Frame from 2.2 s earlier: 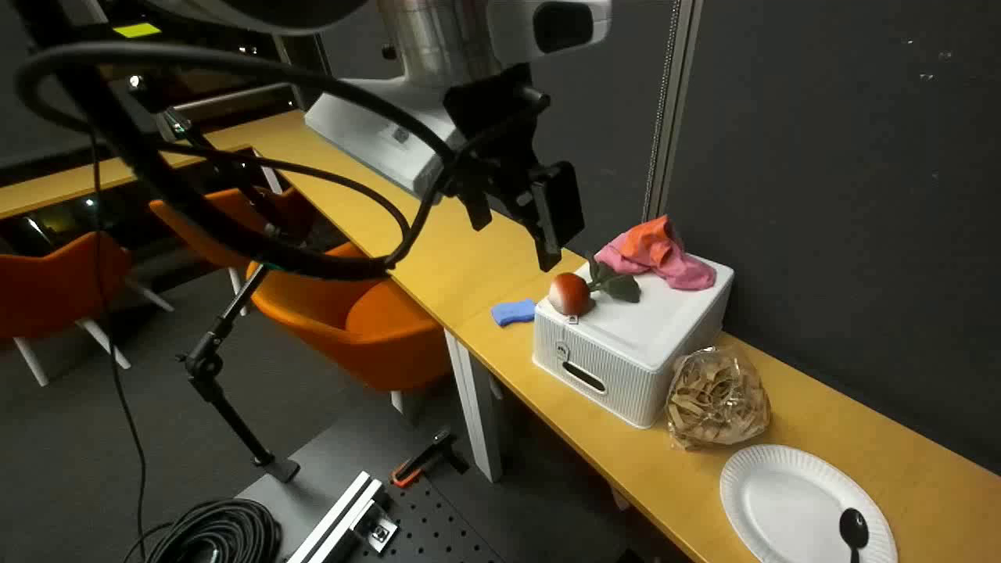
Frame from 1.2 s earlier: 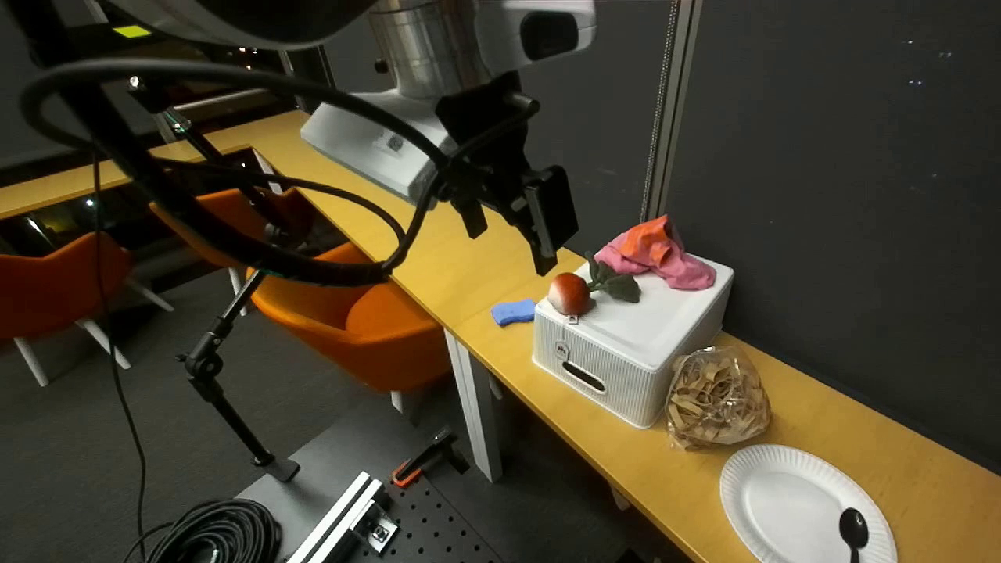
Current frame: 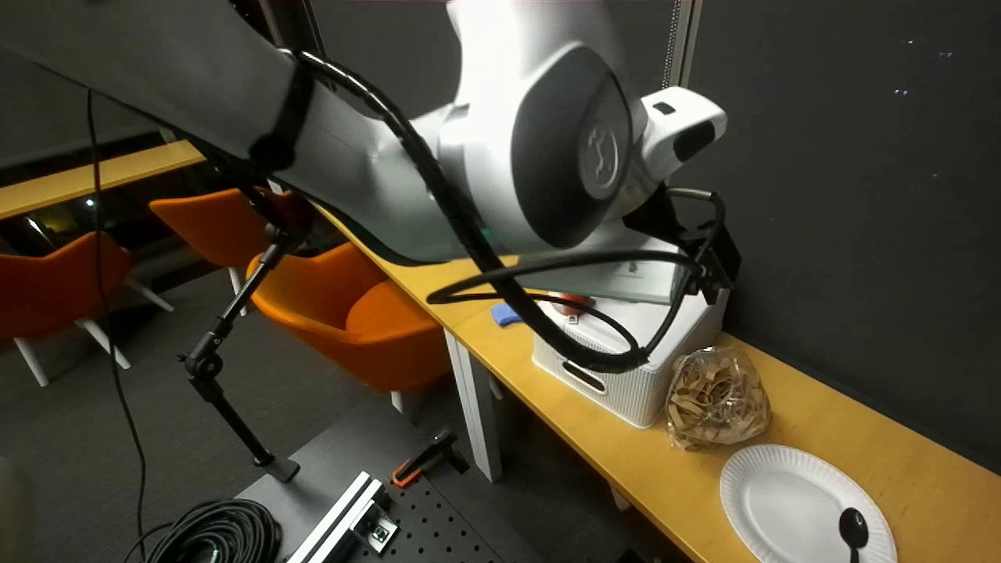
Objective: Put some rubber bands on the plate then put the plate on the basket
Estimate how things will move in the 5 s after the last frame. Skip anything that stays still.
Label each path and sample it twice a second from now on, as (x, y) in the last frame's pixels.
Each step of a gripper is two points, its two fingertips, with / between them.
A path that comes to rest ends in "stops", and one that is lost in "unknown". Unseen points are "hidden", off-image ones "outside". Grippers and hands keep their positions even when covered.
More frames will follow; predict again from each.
gripper: (711, 295)/(631, 289) (681, 307)/(618, 298) (725, 363)/(661, 342) (740, 372)/(680, 349) (705, 373)/(651, 351) (724, 390)/(668, 366) (722, 392)/(667, 368) (715, 385)/(690, 373) (710, 388)/(710, 388) (716, 390)/(710, 387) (737, 401)/(701, 384)

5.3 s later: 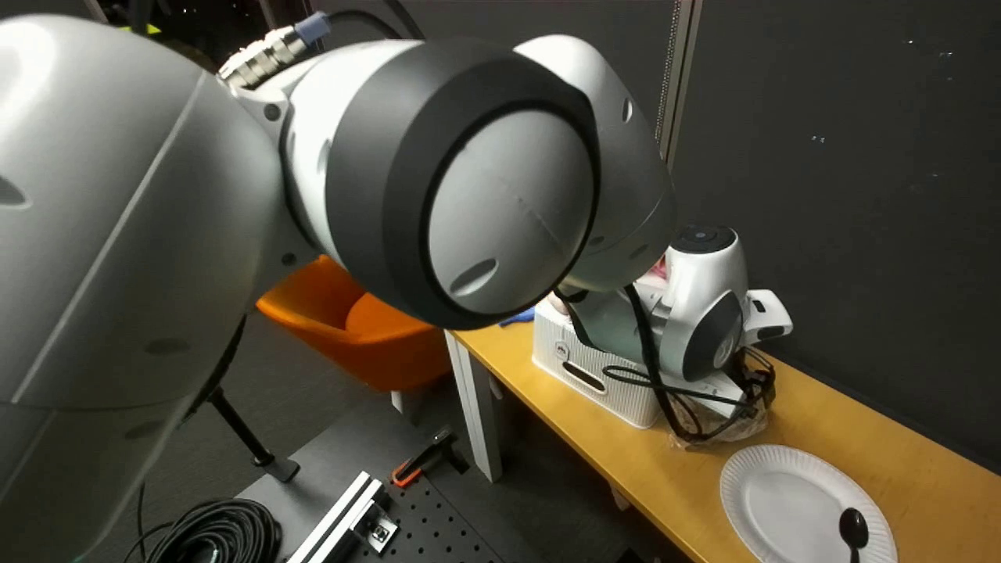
bunch of tan rubber bands: hidden hidden hidden hidden hidden (748, 389) (739, 376) (732, 366) (732, 355) (725, 346) (736, 339)
gripper: (747, 408)/(696, 384) (749, 408)/(700, 385) (738, 399)/(717, 389) (744, 404)/(737, 401) (759, 405)/(752, 401) (771, 398)/(764, 394) (756, 372)/(749, 368) (738, 365)/(732, 361) (747, 348)/(740, 344) (731, 345)/(725, 341) (741, 335)/(734, 331)

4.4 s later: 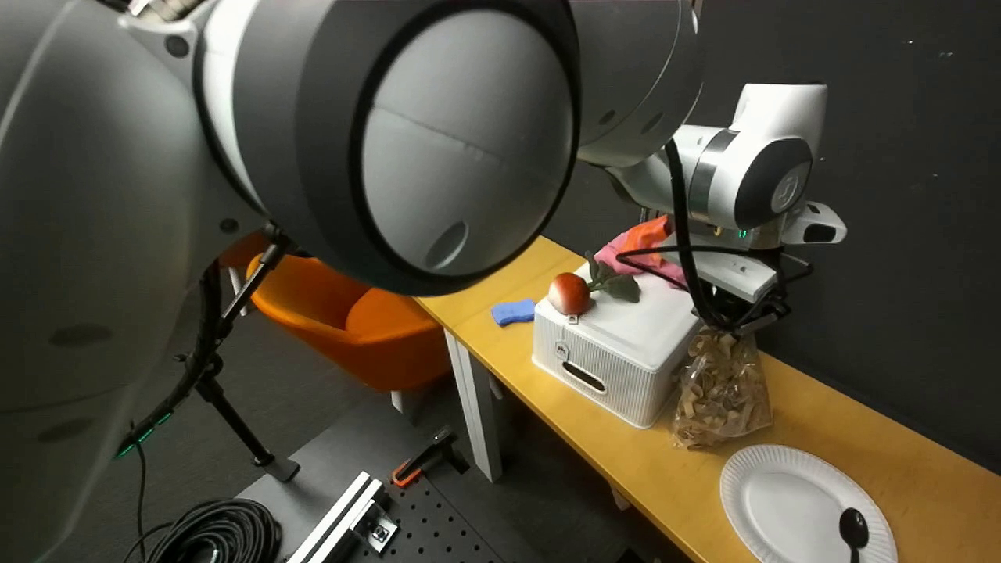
bunch of tan rubber bands: (724, 347) (731, 339) (759, 336) (801, 388) (797, 436) (789, 460) (802, 495) (813, 522) (819, 530) stops
gripper: (732, 344)/(726, 340) (737, 338)/(730, 334) (771, 343)/(763, 338) (816, 394)/(807, 388) (803, 429)/(795, 423) (784, 452)/(777, 447) (803, 499)/(795, 493) (833, 526)/(810, 509) (864, 534)/(805, 492) (874, 519)/(808, 475) (850, 529)/(787, 484)

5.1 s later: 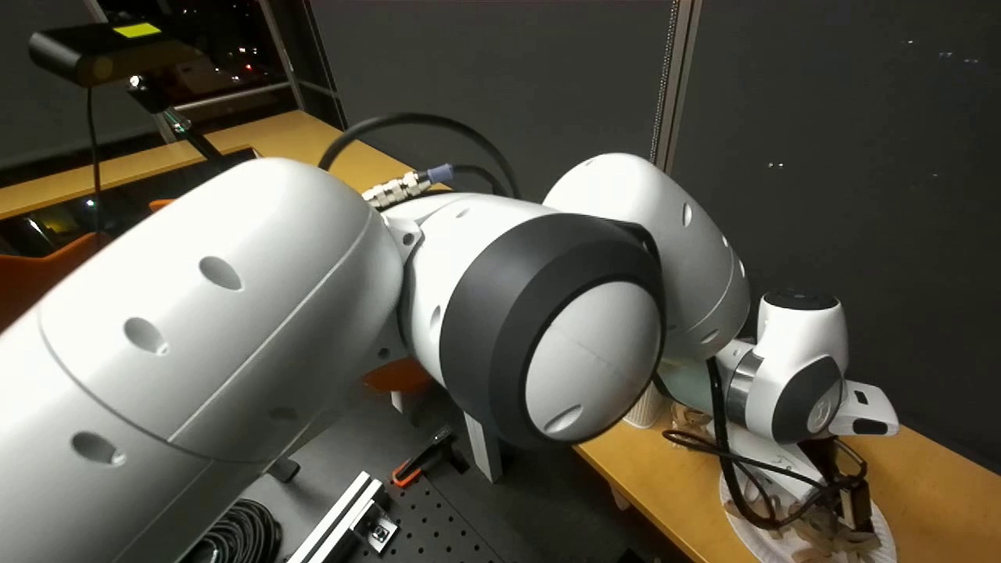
white paper plate: (807, 513) (807, 513) (807, 513) (807, 513) (807, 513) (810, 514) (818, 517) (830, 520) (838, 524) (849, 532) (856, 540)
bunch of tan rubber bands: (820, 529) (820, 524) (820, 524) (820, 524) (820, 524) (823, 524) (830, 525) (839, 527) (849, 530) (861, 536) (873, 544)
black plastic spoon: (856, 538) (859, 540) (859, 540) (859, 540) (859, 540) (861, 540) (869, 542) (880, 544) (890, 546) (905, 553) (915, 558)
gripper: (838, 527)/(777, 483) (792, 503)/(736, 466) (767, 521)/(710, 487) (777, 529)/(715, 499) (762, 515)/(703, 492) (771, 516)/(711, 494) (783, 525)/(729, 507) (762, 521)/(744, 516) (771, 526)/(767, 525) (789, 540)/(784, 539) (810, 560)/(805, 559)

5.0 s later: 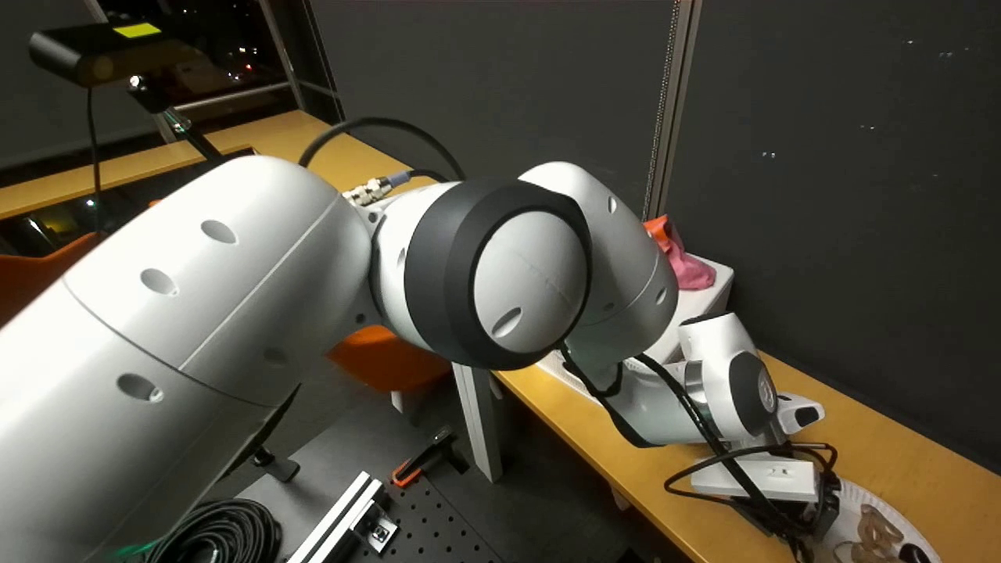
white paper plate: (856, 540) (862, 546) (873, 552) (890, 550) (893, 547) (884, 527) (878, 515) (873, 507) (868, 500) (869, 494) (877, 488)
bunch of tan rubber bands: (873, 544) (885, 551) (899, 557) (921, 556) (924, 552) (901, 537) (890, 527) stops
black plastic spoon: (915, 558) hidden hidden hidden hidden (932, 546) (917, 539) (916, 541) (917, 545) (918, 547) hidden
gripper: (810, 560)/(805, 559) outside outside outside outside (852, 540)/(847, 542) (849, 519)/(844, 521) (831, 496)/(826, 497) (827, 491)/(822, 492) (825, 499)/(819, 498) (834, 491)/(829, 490)

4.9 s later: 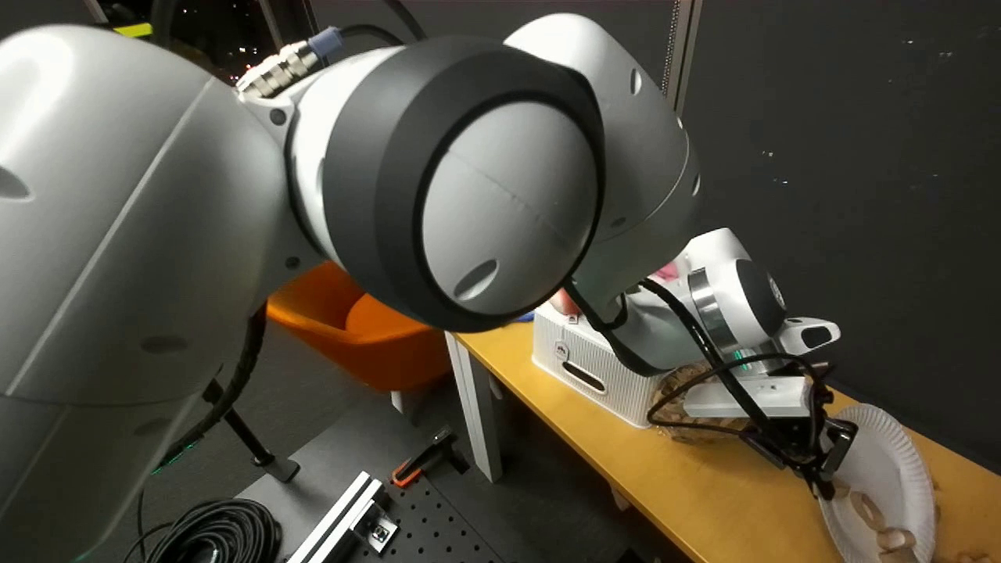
white paper plate: (876, 491) (880, 479) (868, 432) (802, 372) (736, 313) (692, 284) (673, 273) (664, 281) (658, 295) (653, 303) (648, 303)
bunch of tan rubber bands: (884, 530) (890, 517) (884, 468) (816, 405) (748, 342) (702, 311) (683, 299) (674, 306) (670, 317) stops
gripper: (831, 495)/(826, 494) (837, 478)/(831, 478) (833, 433)/(828, 433) (786, 354)/(781, 355) (704, 303)/(700, 305) (666, 283)/(662, 284) (640, 276)/(638, 277) (617, 278)/(614, 279) (620, 309)/(617, 310) (606, 310)/(603, 311) (609, 305)/(587, 308)

